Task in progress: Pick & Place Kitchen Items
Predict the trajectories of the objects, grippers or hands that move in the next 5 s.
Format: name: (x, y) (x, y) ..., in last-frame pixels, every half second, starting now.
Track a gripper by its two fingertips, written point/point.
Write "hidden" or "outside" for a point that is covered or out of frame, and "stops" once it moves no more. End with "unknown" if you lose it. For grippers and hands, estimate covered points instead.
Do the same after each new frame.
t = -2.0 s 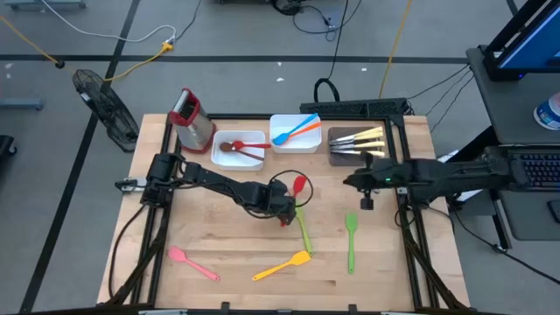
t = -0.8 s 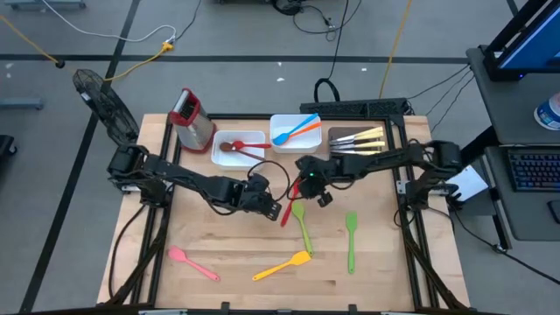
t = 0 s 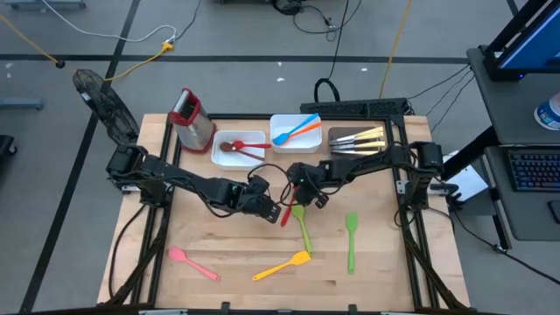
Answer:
robot's left gripper: (267, 198)/(276, 203) (268, 197)/(276, 202) (269, 197)/(276, 203) (269, 200)/(276, 206) (277, 205)/(285, 211) (281, 210)/(288, 216) (282, 207)/(288, 213) stops
robot's right gripper: (297, 194)/(291, 188) (296, 200)/(292, 196) (310, 199)/(309, 198) (311, 197)/(311, 197) (311, 202)/(311, 202) (311, 205)/(311, 205) (313, 204)/(313, 204) (312, 183)/(312, 182) (309, 180)/(308, 175) (304, 185)/(303, 180) (303, 191)/(302, 186)

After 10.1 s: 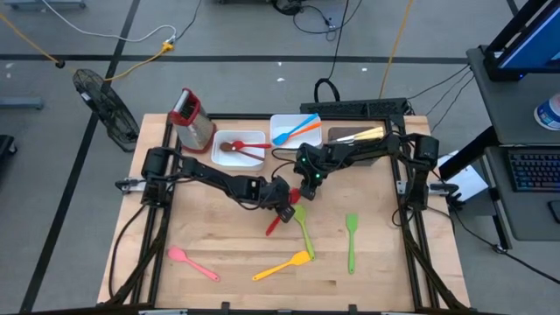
red silicone spatula: (283, 210) (284, 212) (283, 214) (283, 214) (283, 213) (283, 213) (284, 215) (287, 216) (292, 218) (297, 219) (297, 219)
robot's left gripper: (284, 201)/(288, 204) (282, 201)/(286, 204) (285, 208)/(288, 212) (282, 206)/(289, 213) (283, 203)/(292, 211) (284, 203)/(292, 211) (286, 203)/(294, 210) (288, 207)/(296, 214) (293, 211)/(293, 211) (293, 208)/(295, 209) (286, 212)/(291, 216)

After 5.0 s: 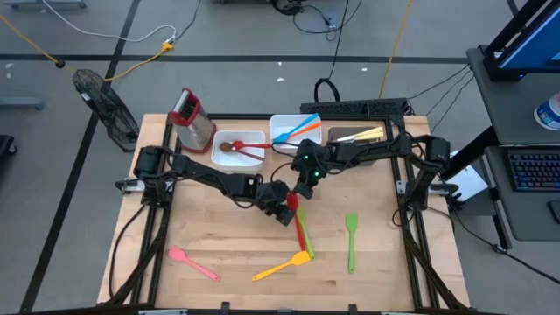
red silicone spatula: (297, 219) (296, 217) (297, 214) (297, 214) (300, 213) (301, 212) (302, 211) (301, 210) stops
lime green spoon: (304, 229) (304, 229) (304, 229) (304, 229) (308, 229) (310, 229) (315, 227) (320, 225) stops
robot's left gripper: (286, 212)/(291, 216) (289, 211)/(297, 217) (289, 207)/(297, 213) (293, 208)/(300, 214) (295, 206)/(302, 213) (293, 204)/(301, 210) (294, 203)/(303, 206) stops

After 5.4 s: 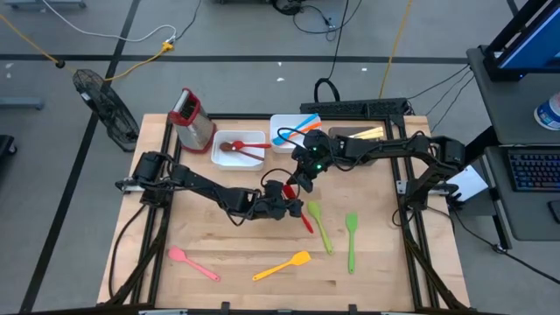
red silicone spatula: (298, 207) (299, 201) (299, 200) (298, 200) (297, 200) (292, 146) (301, 116) (305, 122) (304, 130) (311, 124) (318, 127)
robot's left gripper: (294, 200)/(304, 202) (299, 196)/(300, 197) (300, 197)/(301, 197) (299, 201)/(299, 201) (298, 197)/(298, 197) (288, 144)/(288, 144) (298, 112)/(298, 112) (300, 122)/(300, 122) (298, 129)/(298, 129) (302, 124)/(302, 124) (312, 127)/(312, 127)
robot's right gripper: (286, 184)/(286, 184) (283, 186)/(283, 186) (283, 186)/(283, 186) (284, 178)/(284, 178) (309, 164)/(309, 161) (325, 164)/(325, 162) (334, 159)/(334, 158) (338, 152)/(339, 151) (340, 163)/(340, 161) stops

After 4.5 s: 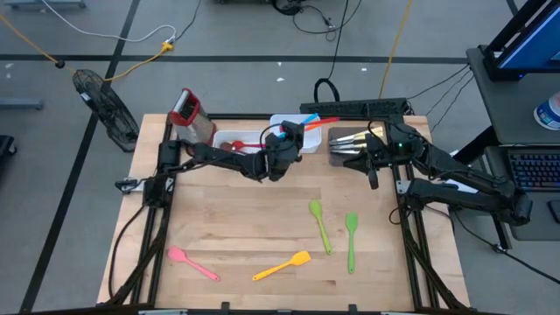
red silicone spatula: (311, 124) (318, 127) (318, 127) (316, 130) (314, 132) (313, 132) (311, 134) stops
robot's left gripper: (302, 124)/(302, 124) (312, 127)/(312, 127) (313, 129)/(312, 129) (305, 134)/(305, 134) (308, 134)/(307, 132) (309, 132)/(309, 131) (308, 133)/(306, 128) (311, 126)/(306, 118) (329, 131)/(326, 125) (340, 165)/(344, 163) (286, 174)/(296, 178)
robot's right gripper: (343, 165)/(343, 163) (343, 166)/(343, 165) (344, 168)/(344, 167) (345, 168)/(345, 167) (346, 168)/(346, 167) (346, 168)/(346, 167) (346, 168)/(346, 167) (346, 168)/(346, 167) (349, 173)/(349, 172) (360, 192)/(360, 191) (361, 207)/(361, 206)

